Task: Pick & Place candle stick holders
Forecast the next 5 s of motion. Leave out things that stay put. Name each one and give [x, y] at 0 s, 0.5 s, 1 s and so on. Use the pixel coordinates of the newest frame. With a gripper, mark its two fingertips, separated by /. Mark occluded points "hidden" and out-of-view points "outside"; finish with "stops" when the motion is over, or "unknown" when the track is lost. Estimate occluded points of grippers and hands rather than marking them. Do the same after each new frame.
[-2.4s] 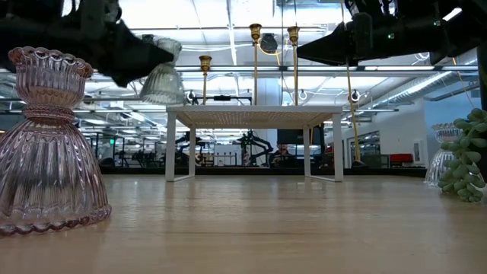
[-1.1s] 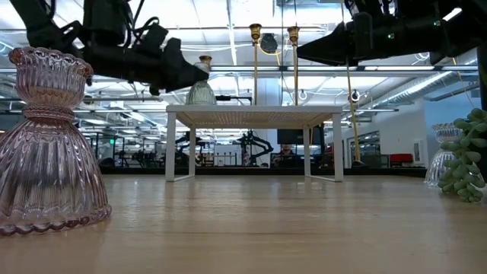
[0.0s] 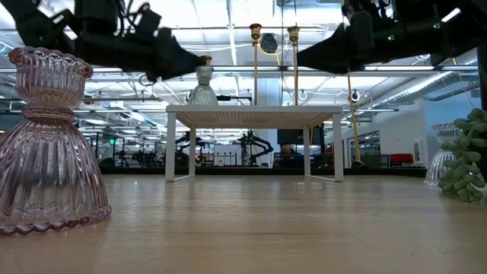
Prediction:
pink glass candle holder: [48, 142] [48, 142] [48, 142] [48, 142] [51, 141] [73, 141] [81, 141] [90, 141] [102, 141] [118, 141] [154, 141]
robot's left gripper: [200, 69]/[206, 63] [173, 67]/[175, 60] [122, 86]/[92, 70] [114, 99]/[58, 70] [101, 124]/[29, 91] [123, 117]/[46, 80] [122, 95]/[36, 48] [119, 78]/[15, 39] [143, 76]/[53, 44] [133, 104]/[24, 74] [185, 120]/[108, 107]
robot's right gripper: [298, 58]/[299, 65] [291, 78]/[292, 86] [284, 62]/[285, 72] [282, 54]/[284, 59] [284, 49]/[289, 54] [282, 52]/[288, 56] [280, 41]/[282, 47] [286, 34]/[278, 45] [297, 17]/[283, 34] outside/[291, 12] outside/[288, 17]

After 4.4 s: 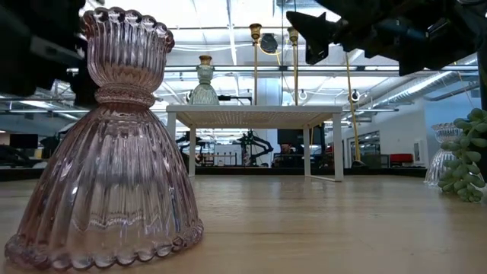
pink glass candle holder: [111, 141] [147, 141] [180, 141] [203, 142] [226, 133] [250, 109] [274, 85] [282, 75] [272, 84] [268, 89] [264, 89]
robot's left gripper: [133, 85]/[30, 47] [182, 129]/[105, 120] [219, 84]/[163, 56] [242, 105]/[202, 90] [260, 108]/[249, 100] [293, 90]/[297, 85] [299, 53]/[309, 47] [291, 57]/[302, 54] [271, 71]/[283, 70] [263, 81]/[279, 80] [261, 76]/[278, 76]
robot's right gripper: outside/[291, 16] outside/[289, 17] outside/[288, 17] outside/[288, 19] outside/[288, 21] outside outside outside stops

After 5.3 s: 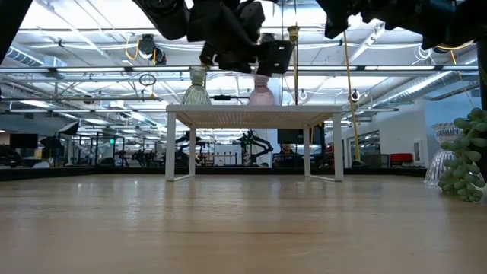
pink glass candle holder: [262, 90] [251, 90] stops
clear glass candle holder: [447, 155] [447, 155] [447, 155] [447, 155] [447, 155] [454, 155] [441, 155] [412, 155] [401, 154] [383, 121] [341, 49]
robot's left gripper: [253, 70]/[271, 72] [243, 47]/[262, 51] [218, 28]/[227, 22] [174, 28]/[181, 22] [171, 32]/[179, 24] stops
robot's right gripper: outside outside [323, 13]/[307, 33] [377, 56]/[362, 70] [427, 110]/[419, 120] [453, 126]/[445, 134] [463, 136]/[458, 142] [409, 144]/[404, 148] [388, 145]/[384, 149] [368, 105]/[364, 112] [330, 29]/[328, 37]

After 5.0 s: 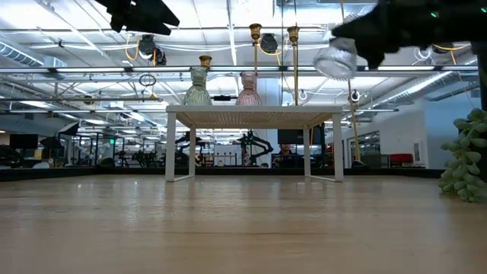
clear glass candle holder: [341, 49] [308, 84] [309, 89] stops
robot's left gripper: [172, 32]/[179, 24] [172, 32]/[179, 23] [171, 32]/[179, 24] [171, 32]/[179, 24] [171, 32]/[179, 24] [171, 28]/[178, 21] [145, 12]/[149, 1] [136, 41]/[133, 29] [121, 45]/[120, 41] [123, 50]/[123, 50] [125, 69]/[125, 68]
robot's right gripper: [330, 29]/[328, 37] [297, 77]/[301, 81] [295, 87]/[299, 90] [294, 87]/[301, 92] [284, 77]/[290, 84] [286, 56]/[291, 63] [327, 30]/[321, 37] [364, 32]/[363, 33] [377, 42]/[377, 42] [371, 81]/[371, 81] [368, 94]/[368, 94]

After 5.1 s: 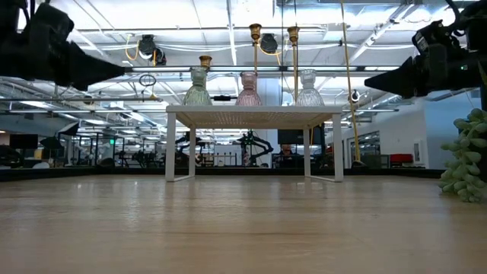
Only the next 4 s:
robot's left gripper: [125, 70]/[124, 69] [123, 87]/[122, 87] stops

